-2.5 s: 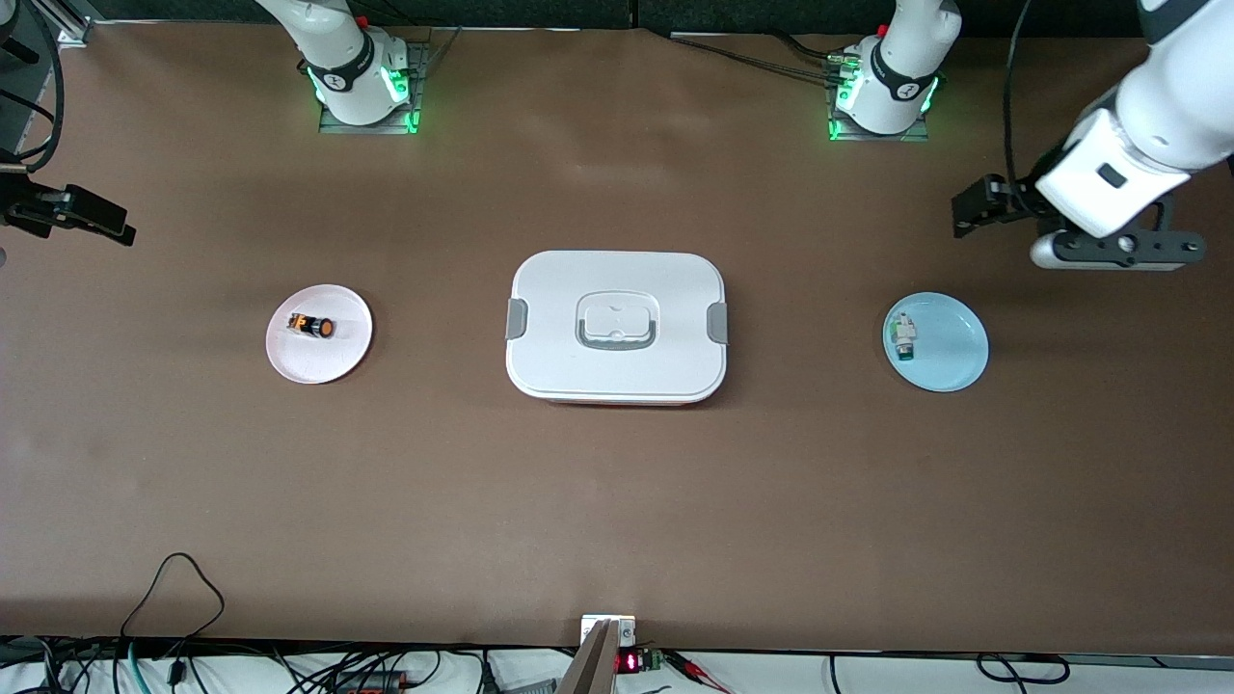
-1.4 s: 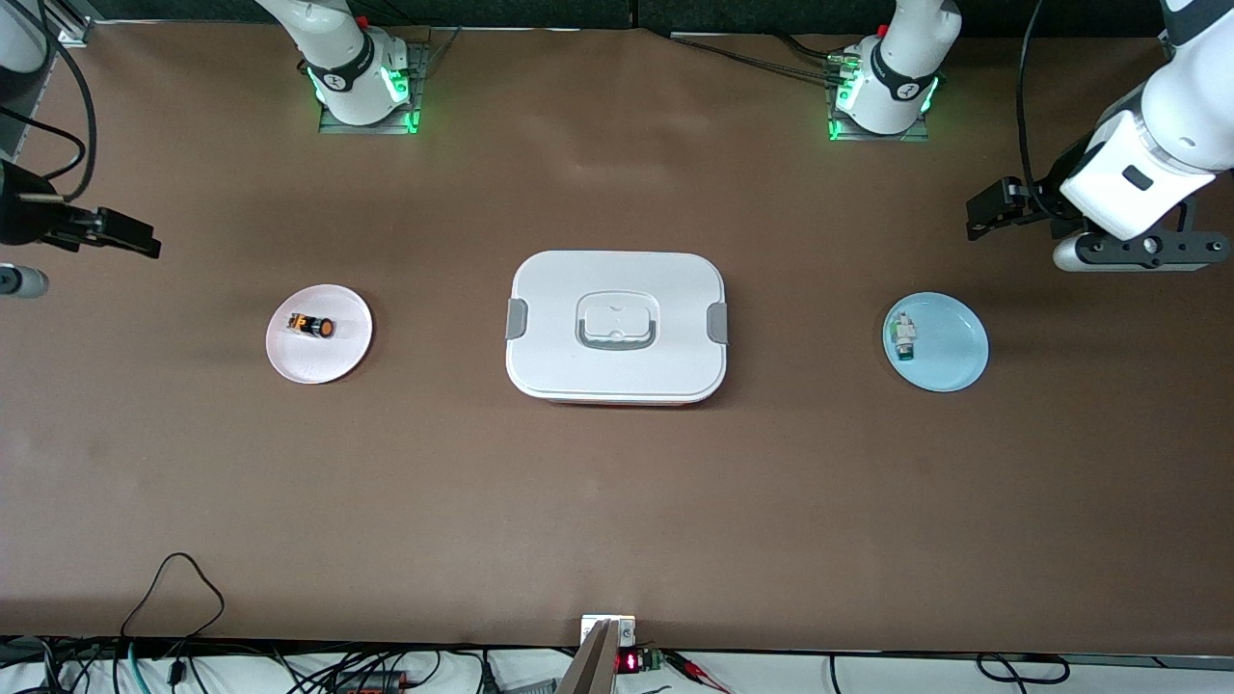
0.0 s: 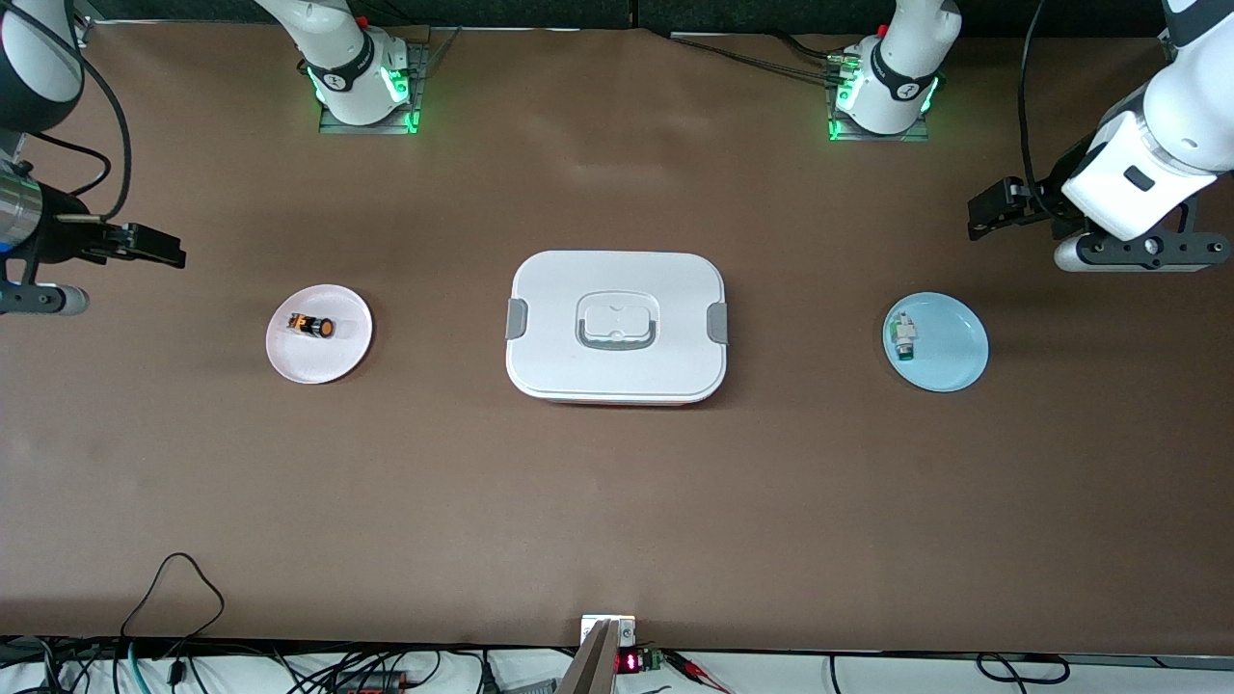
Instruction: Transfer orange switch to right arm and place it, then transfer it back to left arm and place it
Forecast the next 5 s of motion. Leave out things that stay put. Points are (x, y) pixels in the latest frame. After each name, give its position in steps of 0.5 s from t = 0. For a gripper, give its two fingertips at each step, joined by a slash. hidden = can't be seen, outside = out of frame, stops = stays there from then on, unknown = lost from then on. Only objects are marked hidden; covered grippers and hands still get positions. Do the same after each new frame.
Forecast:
robot's right gripper: (107, 256)/(178, 260) (141, 283)/(208, 288) (197, 313)/(257, 318) (253, 315)/(305, 318) (273, 315)/(322, 317) (280, 320)/(329, 319) (283, 322)/(330, 323) (288, 323)/(333, 326) stops

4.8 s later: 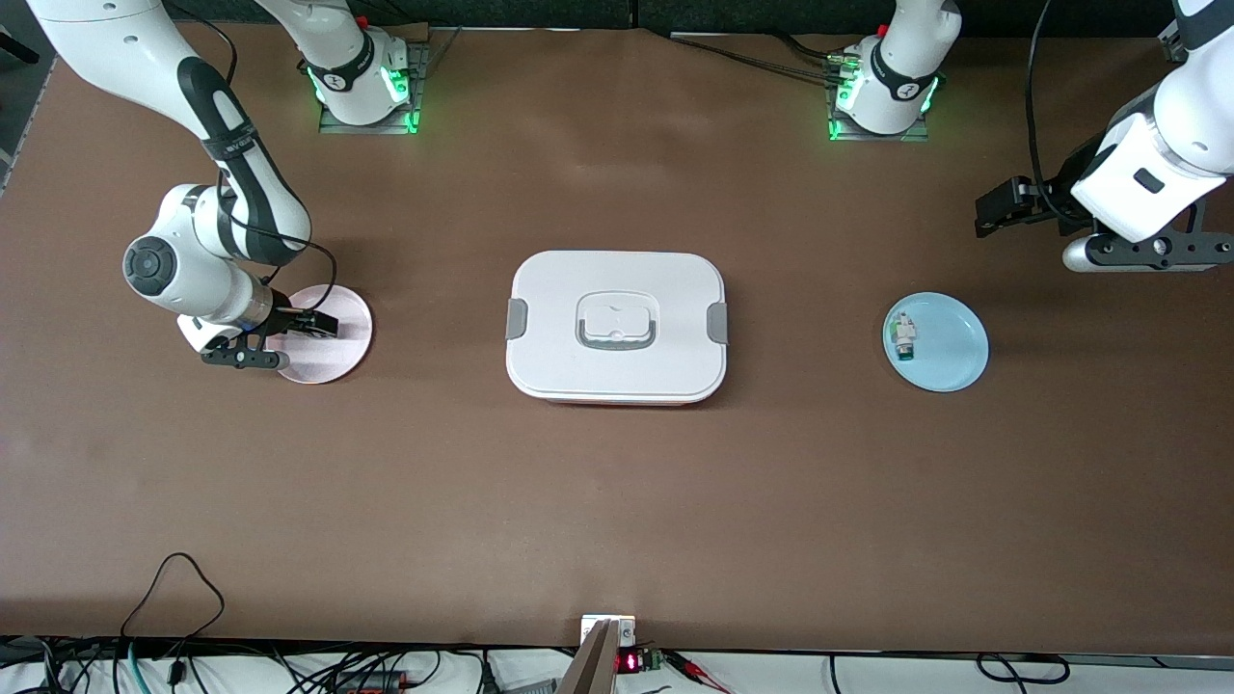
orange and black switch: (312, 326) (312, 326) (312, 326) (310, 326) (305, 322) (303, 307) (342, 285) (402, 261) (437, 262) (472, 260) (504, 258)
robot's left gripper: (979, 230)/(1055, 229) (980, 230)/(1057, 229) (981, 230)/(1057, 229) (981, 230)/(1057, 229) (979, 230)/(1055, 229) (978, 230)/(1054, 229) (978, 230)/(1054, 229) (978, 230)/(1054, 229) (978, 230)/(1054, 229) (939, 211)/(1009, 217) (867, 177)/(915, 194)
robot's right gripper: (285, 329)/(330, 333) (287, 328)/(332, 332) (295, 331)/(329, 332) (298, 336)/(333, 335) (281, 339)/(321, 333) (289, 323)/(335, 308) (333, 308)/(381, 282) (386, 289)/(427, 248) (437, 302)/(465, 249) (481, 285)/(499, 224) (517, 292)/(525, 230)

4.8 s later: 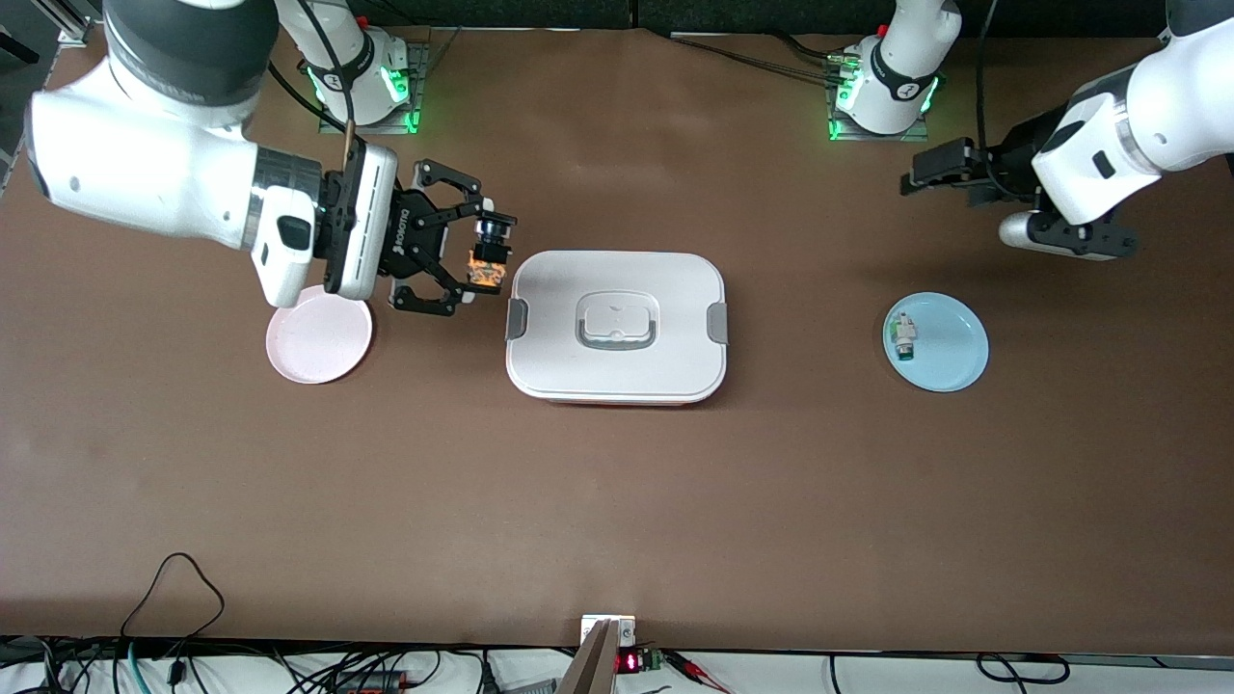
orange and black switch: (490, 254) (527, 254) (577, 245) (626, 239) (670, 248) (686, 258) (686, 258) stops
robot's left gripper: (900, 186)/(961, 198) (865, 198)/(896, 209) (852, 205)/(864, 215) (825, 218)/(825, 222) (728, 230)/(732, 230) (688, 250)/(691, 244) (691, 265)/(693, 256) (676, 269)/(677, 261) stops
robot's right gripper: (499, 289)/(512, 228) (532, 287)/(537, 224) (590, 264)/(588, 200) (648, 268)/(648, 206) (686, 279)/(688, 218) (702, 288)/(705, 227) (701, 289)/(706, 229) (702, 288)/(706, 228) (702, 289)/(706, 229) (702, 291)/(706, 228) (687, 306)/(695, 229)

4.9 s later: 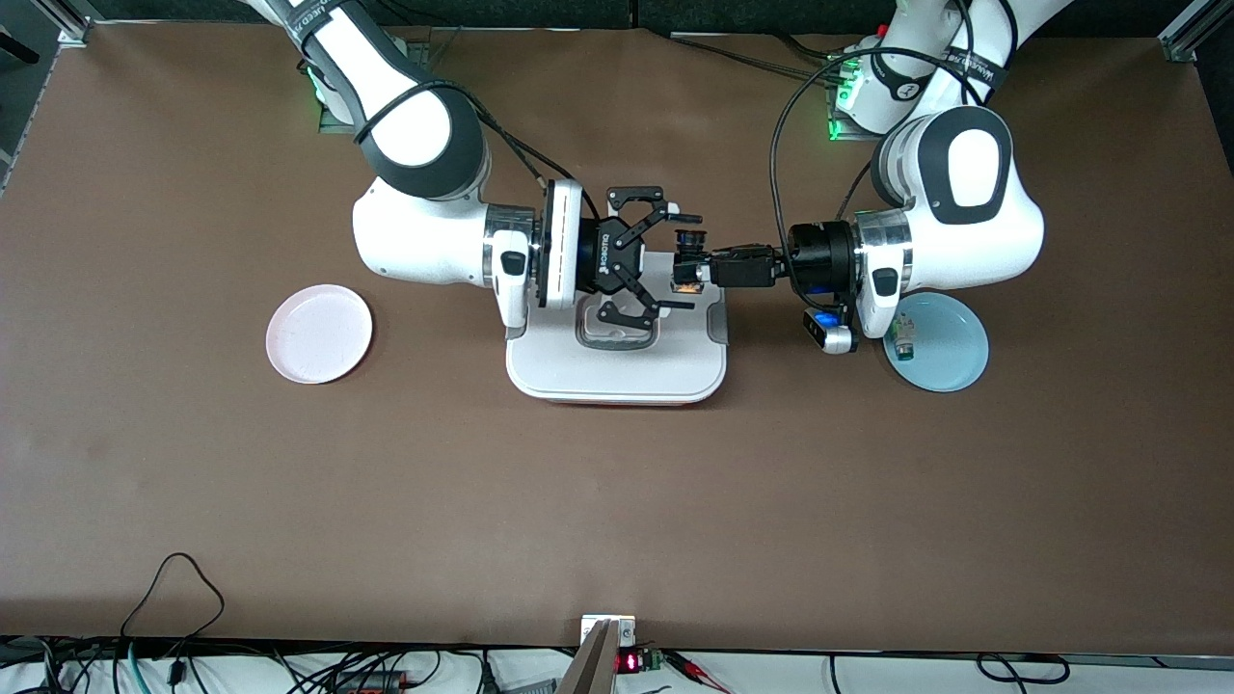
orange and black switch: (688, 260) (731, 248) (773, 236) hidden hidden hidden hidden (949, 347) stops
robot's left gripper: (673, 274)/(674, 270) (673, 269)/(676, 266) (734, 231)/(743, 238) (835, 248)/(844, 266) (910, 285)/(914, 306) (949, 325)/(950, 345) (938, 328)/(940, 347) (939, 338)/(941, 355) (938, 341)/(940, 358) (940, 324)/(948, 366) (961, 319)/(983, 367)
robot's right gripper: (694, 301)/(700, 223) (619, 339)/(635, 267) (548, 346)/(568, 285) (487, 347)/(516, 296) (410, 315)/(451, 284) (349, 282)/(406, 270) (193, 283)/(261, 283) (104, 257)/(178, 266) (83, 254)/(159, 261) (78, 267)/(152, 275) (86, 257)/(160, 264)

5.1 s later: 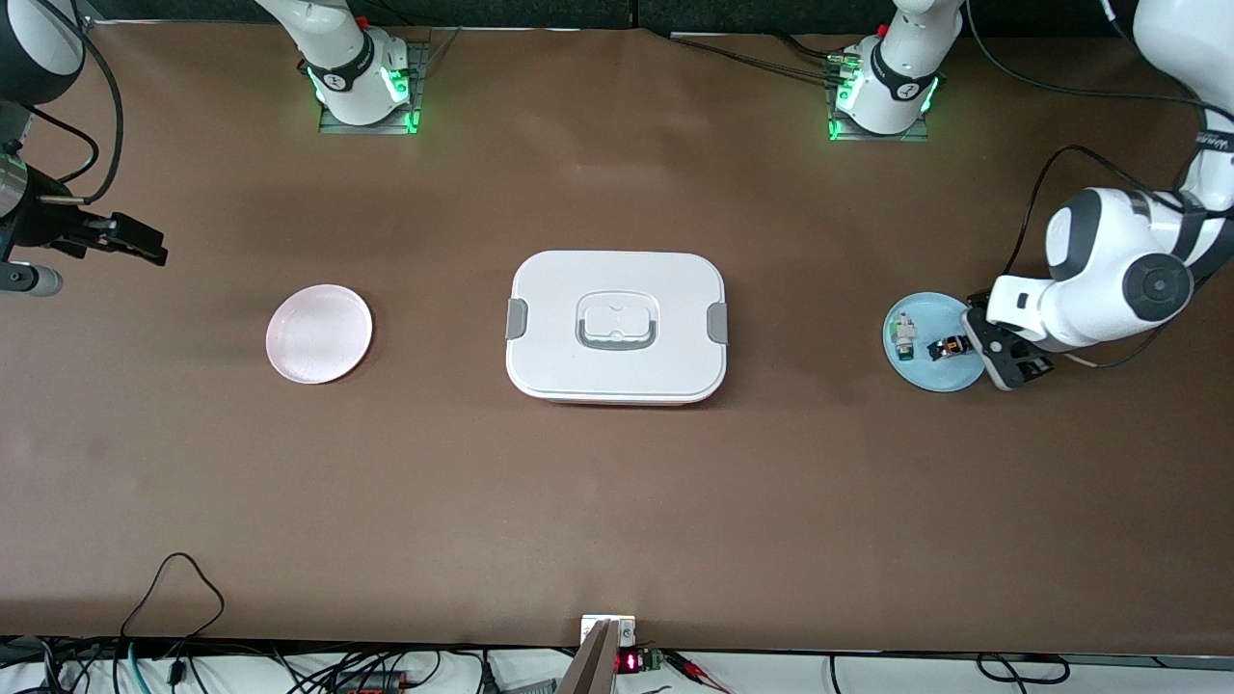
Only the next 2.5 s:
robot's left gripper: (968, 319)/(996, 366) (977, 294)/(1028, 329) (1003, 267)/(1067, 282) (1038, 248)/(1109, 258) (1021, 235)/(1093, 244) (1007, 237)/(1083, 248)
robot's right gripper: (86, 252)/(160, 259) (76, 250)/(152, 257) (54, 239)/(132, 247) stops

